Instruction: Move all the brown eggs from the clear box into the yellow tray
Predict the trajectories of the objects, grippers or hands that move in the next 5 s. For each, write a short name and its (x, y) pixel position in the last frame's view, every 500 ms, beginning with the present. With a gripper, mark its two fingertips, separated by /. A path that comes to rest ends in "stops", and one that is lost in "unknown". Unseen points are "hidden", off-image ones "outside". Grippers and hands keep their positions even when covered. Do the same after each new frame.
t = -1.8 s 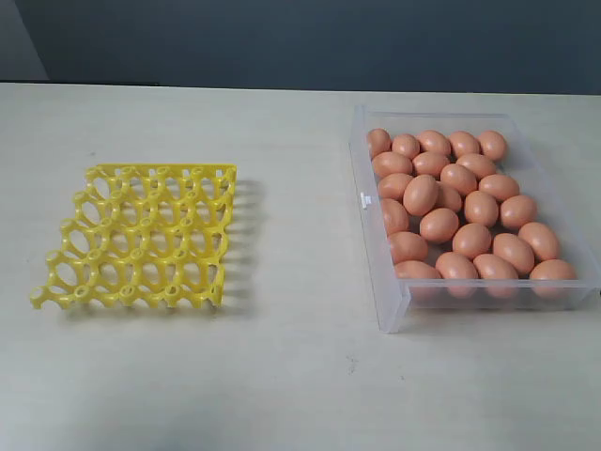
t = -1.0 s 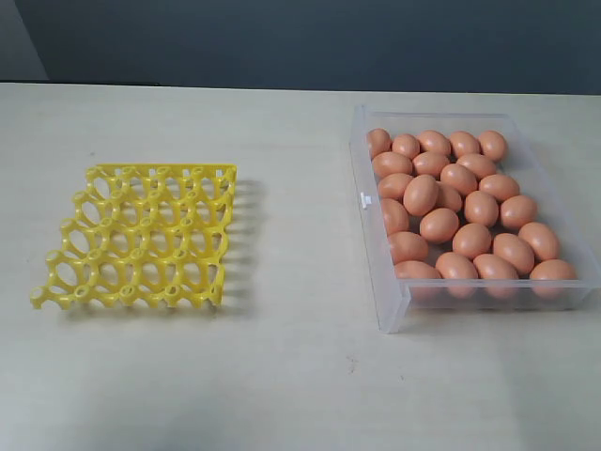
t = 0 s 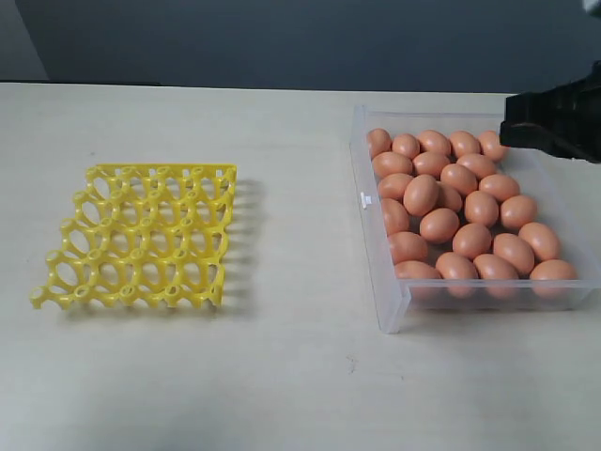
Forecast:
brown egg: (481, 209) (481, 209) (480, 210) (478, 209) (474, 182) (345, 128) (167, 190) (168, 231) (212, 201) (304, 204) (249, 201)
robot's right gripper: (505, 132)/(505, 132) (495, 209)/(495, 209) (455, 202)/(491, 190) (449, 213)/(484, 203) (454, 183)/(492, 175) (319, 121)/(357, 111) (151, 205)/(188, 186) (149, 245)/(178, 219) (189, 216)/(207, 198) (271, 173)/(306, 169) (254, 207)/(289, 198)

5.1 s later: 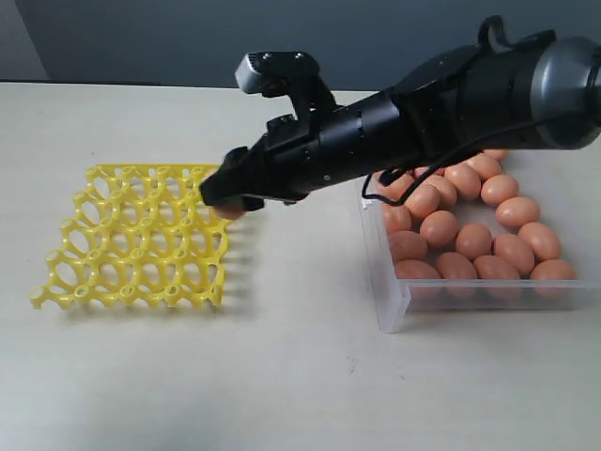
brown egg: (230, 199) (207, 274) hidden hidden (246, 219) (202, 245) (158, 270) (121, 294) (151, 222) (165, 245) (162, 278)
robot's right gripper: (209, 194)/(243, 183) (193, 290)/(217, 260) (324, 139)/(364, 122) (316, 203)/(357, 183) (218, 235)/(265, 209) (318, 141)/(369, 112) (216, 189)/(259, 137) (79, 368)/(111, 280) (125, 236)/(160, 185) (172, 215)/(214, 196) (147, 307)/(172, 269)

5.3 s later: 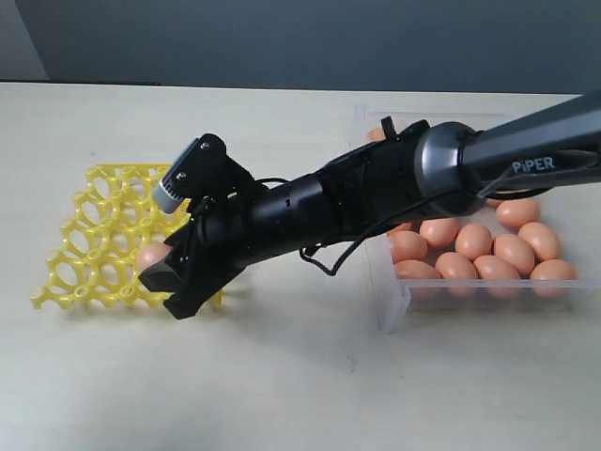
brown egg: (158, 263) (166, 255) (174, 246) (182, 238) hidden hidden hidden (194, 265) stops
robot's right gripper: (143, 283)/(168, 248) (166, 256)/(190, 230) (167, 266)/(188, 238) (170, 251)/(192, 223) (161, 275)/(184, 246) (168, 275)/(197, 241) (162, 240)/(195, 207) (303, 191)/(329, 169) (410, 147)/(441, 130) (415, 206)/(457, 194) (414, 215)/(454, 204)

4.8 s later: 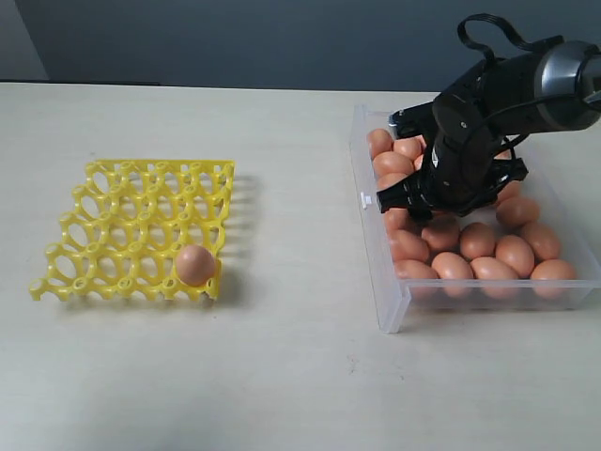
brown egg: (440, 232) (439, 231) (438, 230) (438, 230) (435, 234) (437, 247) (438, 247) (459, 242) (462, 239) (458, 240) hidden
robot's right gripper: (418, 221)/(460, 210) (404, 210)/(443, 197) (402, 209)/(438, 196) (402, 215)/(438, 202) (406, 228)/(437, 219) (434, 211)/(435, 211) (419, 225)/(457, 215) (421, 242)/(448, 237) (416, 259)/(455, 251) (422, 287)/(467, 277) (420, 280)/(444, 275)

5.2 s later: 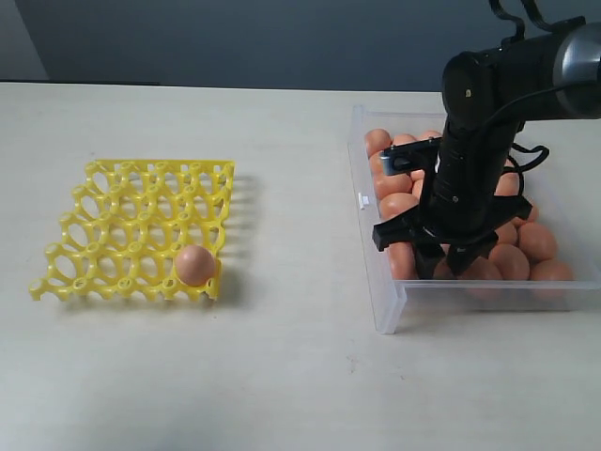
brown egg: (451, 270) (447, 265) (438, 256) (430, 254) (426, 254) (426, 254) (427, 245) (388, 191) (205, 186) (134, 223) (141, 247)
robot's right gripper: (416, 279)/(449, 271) (424, 267)/(457, 257) (408, 252)/(455, 237) (399, 250)/(447, 237) (409, 250)/(437, 243) (395, 248)/(435, 238) (404, 263)/(441, 252) (381, 167)/(422, 160) (168, 196)/(206, 181) (114, 248)/(148, 229) (121, 267)/(153, 246)

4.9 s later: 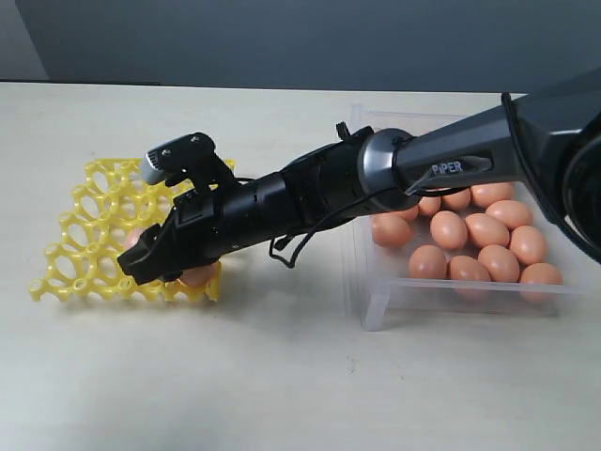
brown egg: (142, 247) (140, 244) (144, 254) (148, 263) (150, 269) stops
brown egg: (449, 230) (449, 230) (449, 230) (449, 230) (449, 230) (449, 230) (449, 230) (441, 232) (363, 165) (209, 177) (74, 206)
robot's right gripper: (121, 266)/(153, 245) (119, 264)/(150, 241) (115, 259)/(146, 237) (112, 261)/(149, 235) (177, 194)/(207, 178) (459, 185)/(471, 182) (423, 226)/(463, 216) (418, 239)/(453, 230) (372, 179)/(409, 167) (134, 197)/(170, 182) (60, 244)/(90, 226)

